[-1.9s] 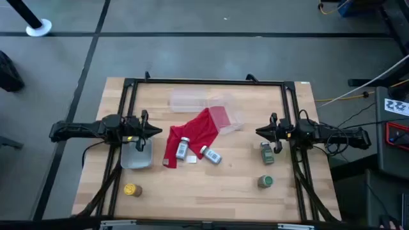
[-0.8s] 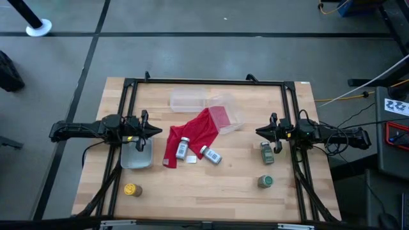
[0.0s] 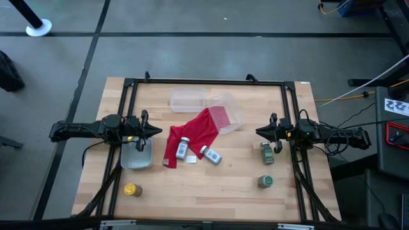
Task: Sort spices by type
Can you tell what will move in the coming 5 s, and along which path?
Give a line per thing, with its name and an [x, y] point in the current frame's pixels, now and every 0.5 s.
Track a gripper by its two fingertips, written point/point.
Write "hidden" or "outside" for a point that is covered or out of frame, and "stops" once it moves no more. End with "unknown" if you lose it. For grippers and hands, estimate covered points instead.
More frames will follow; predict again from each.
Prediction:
robot's right gripper: [255, 132]/[255, 130] [256, 132]/[255, 130] [257, 131]/[256, 124] [260, 127]/[260, 121] [260, 132]/[266, 129] [262, 145]/[269, 141] [264, 146]/[272, 142] [261, 147]/[269, 144] [262, 148]/[270, 145] [262, 147]/[269, 144] [261, 145]/[268, 142]

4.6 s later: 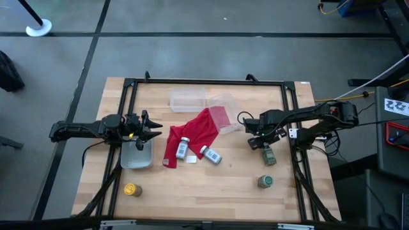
green-capped spice jar: [268, 155] [266, 153] [264, 151] [264, 149] [261, 148] [247, 131] [233, 114] [221, 100] [221, 100] [219, 102] [216, 104]
robot's right gripper: [262, 147]/[269, 144] [259, 144]/[267, 140] [258, 144]/[265, 140] [256, 145]/[264, 141] [253, 144]/[260, 139] [244, 129]/[250, 124] [221, 107]/[227, 100] [217, 96]/[223, 91] [215, 96]/[222, 90] [213, 99]/[220, 94] [210, 102]/[217, 96]

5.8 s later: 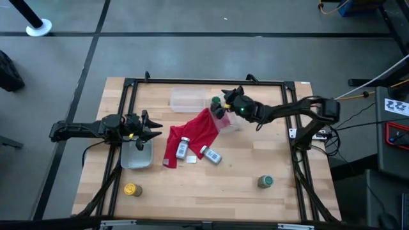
green-capped spice jar: [265, 181] [265, 181] [265, 181] [265, 181] [265, 181] [265, 181] hidden hidden hidden hidden [234, 113]
robot's right gripper: [213, 99]/[223, 90] [225, 104]/[231, 96] [236, 144]/[236, 135] [252, 170]/[254, 163] [267, 175]/[272, 168] [266, 186]/[271, 175] [263, 186]/[269, 175] [265, 185]/[268, 177] [258, 179]/[262, 172] [242, 156]/[245, 149] [236, 118]/[240, 111]

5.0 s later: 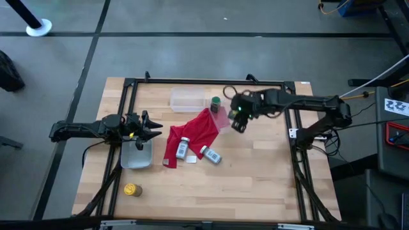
robot's right gripper: [236, 118]/[240, 111] [230, 111]/[234, 103] [229, 112]/[233, 105] [227, 111]/[231, 104] [227, 111]/[231, 103] [227, 111]/[231, 103] [227, 110]/[231, 102] [227, 110]/[231, 102] [227, 110]/[231, 102] [226, 112]/[232, 100] [232, 105]/[240, 90]

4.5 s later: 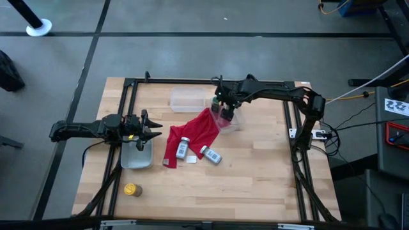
robot's left gripper: [162, 127]/[162, 133] [162, 127]/[162, 133] [162, 127]/[162, 133] [162, 127]/[162, 133] [162, 127]/[161, 132] [159, 122]/[159, 128] [154, 121]/[154, 127] [148, 150]/[149, 155] [119, 173]/[126, 176] [116, 179]/[126, 182] [124, 188]/[133, 192]
robot's right gripper: [226, 112]/[232, 100] [232, 105]/[240, 90] [250, 128]/[256, 112] [248, 140]/[253, 125] [249, 142]/[256, 127] [247, 130]/[255, 118] [245, 133]/[251, 120] [244, 137]/[247, 123] [246, 143]/[246, 128] [247, 144]/[247, 129] [249, 145]/[248, 130]

